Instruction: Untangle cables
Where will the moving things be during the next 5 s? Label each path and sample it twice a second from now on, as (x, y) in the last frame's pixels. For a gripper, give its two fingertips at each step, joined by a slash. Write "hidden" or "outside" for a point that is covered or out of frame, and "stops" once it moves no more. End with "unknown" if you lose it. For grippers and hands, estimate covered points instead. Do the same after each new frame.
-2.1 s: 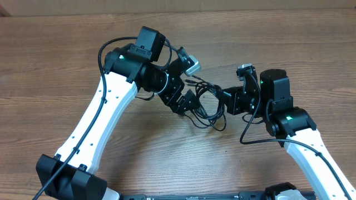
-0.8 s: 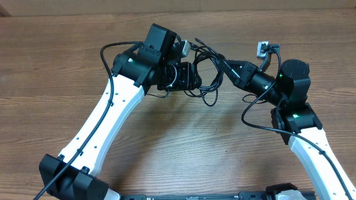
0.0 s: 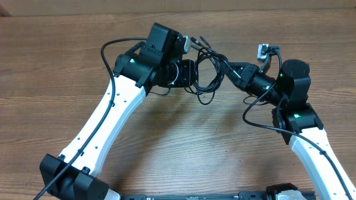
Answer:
tangled black cables: (207, 71) (202, 75) (200, 79) (163, 71) (181, 70) (202, 71) (214, 75) (216, 77) (214, 78) stops
robot's left gripper: (194, 78)/(195, 78) (187, 78)/(187, 78) (183, 78)/(183, 78) (150, 69)/(150, 69) (164, 69)/(165, 69) (191, 70)/(191, 70) (196, 72)/(196, 72) (202, 74)/(202, 74) (197, 73)/(197, 73) stops
robot's right gripper: (222, 67)/(222, 67) (220, 83)/(220, 83) (219, 90)/(219, 90) (225, 97)/(225, 97) (221, 89)/(228, 93) (218, 83)/(224, 90) stops

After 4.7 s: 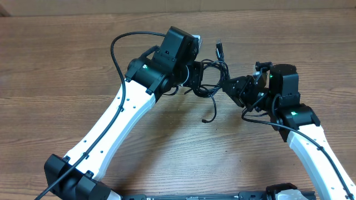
tangled black cables: (212, 78) (213, 78) (214, 79) (206, 80) (201, 81) (201, 81) (203, 78) (204, 75) (207, 72) (210, 70) (215, 70)
robot's left gripper: (198, 74)/(199, 74) (199, 74)/(200, 74) (199, 74)/(200, 74) (197, 76)/(197, 76) (191, 73)/(192, 73) (192, 73)/(192, 73) (193, 70)/(193, 70) (194, 68)/(194, 68) (197, 68)/(197, 68) (198, 65)/(198, 65) (202, 62)/(202, 62)
robot's right gripper: (221, 84)/(223, 87) (221, 84)/(223, 87) (223, 86)/(223, 86) (230, 95)/(230, 95) (231, 93)/(238, 98) (225, 88)/(241, 100) (224, 87)/(242, 100) (224, 87)/(241, 100) (223, 87)/(240, 101) (222, 87)/(239, 101) (221, 84)/(232, 103)

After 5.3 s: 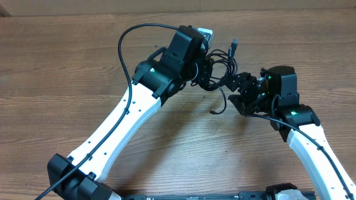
tangled black cables: (219, 71) (221, 74) (222, 76) (217, 78) (210, 81) (187, 77) (174, 72) (192, 73) (194, 74) (195, 75) (195, 77)
robot's left gripper: (207, 64)/(207, 64) (211, 67)/(211, 67) (212, 68)/(212, 68) (199, 71)/(199, 71) (186, 69)/(187, 70) (162, 60)/(163, 60) (171, 62)/(171, 62) (186, 62)/(186, 62) (187, 62)/(187, 62) (187, 62)/(187, 62) (185, 65)/(185, 65)
robot's right gripper: (223, 81)/(229, 95) (227, 83)/(228, 86) (227, 85)/(227, 85) (228, 85)/(228, 85) (229, 85)/(229, 85) (239, 86)/(239, 86) (237, 80)/(242, 91) (225, 80)/(230, 86) (196, 96)/(201, 92) (197, 95)/(197, 95) (229, 99)/(229, 99)

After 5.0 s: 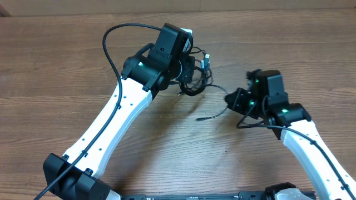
tangled black cables: (195, 77) (196, 79) (200, 80) (206, 83) (213, 89) (211, 95) (202, 99) (208, 99) (216, 95) (213, 90) (200, 93)
robot's left gripper: (185, 65)/(185, 65) (183, 64)/(183, 64) (184, 63)/(184, 63) (200, 67)/(200, 67) (210, 71)/(210, 71) (197, 76)/(198, 76) (188, 73)/(189, 73) (210, 80)/(210, 80) (221, 66)/(221, 66) (223, 62)/(223, 62) (201, 58)/(201, 58)
robot's right gripper: (229, 99)/(229, 99) (262, 105)/(262, 105) (238, 87)/(252, 104) (229, 82)/(236, 96) (229, 85)/(235, 96) (238, 95)/(238, 95) (247, 86)/(257, 107) (235, 87)/(244, 97) (222, 95)/(233, 101) (218, 97)/(228, 102) (217, 102)/(227, 96)

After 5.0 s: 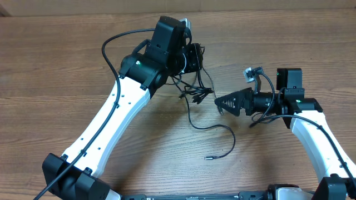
tangled black cables: (200, 93) (206, 99) (206, 100) (207, 95) (211, 91) (212, 90) (212, 91) (205, 88) (202, 90) (206, 91) (209, 91)
robot's left gripper: (201, 58)/(201, 58) (209, 63)/(210, 63) (185, 63)/(210, 54) (179, 74)/(205, 75) (189, 75)/(209, 81) (191, 77)/(204, 83) (204, 83)/(204, 83) (196, 79)/(196, 79) (193, 82)/(193, 82) (196, 83)/(196, 83) (202, 87)/(202, 87)
robot's right gripper: (217, 102)/(227, 96) (208, 103)/(212, 92) (210, 97)/(210, 97) (207, 90)/(207, 90) (216, 82)/(216, 82) (215, 85)/(215, 85) (214, 86)/(214, 86) (214, 87)/(216, 82) (215, 79)/(221, 80) (221, 82)/(225, 79) (221, 83)/(223, 81)

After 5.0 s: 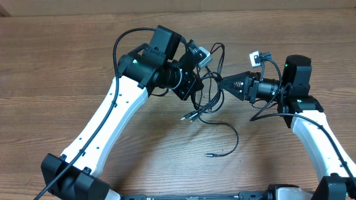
robot's left gripper: (202, 87)/(202, 87) (211, 90)/(211, 90) (211, 94)/(211, 95) (213, 99)/(213, 99) (212, 99)/(212, 99) (211, 97)/(212, 97) (209, 95)/(209, 95) (205, 90)/(205, 90) (216, 97)/(216, 97) (221, 103)/(221, 103) (221, 111)/(221, 111)
robot's right gripper: (221, 83)/(223, 81) (223, 81)/(223, 81) (225, 78)/(225, 78) (238, 75)/(247, 77) (225, 73)/(237, 73) (221, 79)/(229, 76) (221, 81)/(230, 78) (222, 84)/(232, 80) (222, 82)/(232, 77) (226, 75)/(239, 72) (237, 68)/(254, 69)

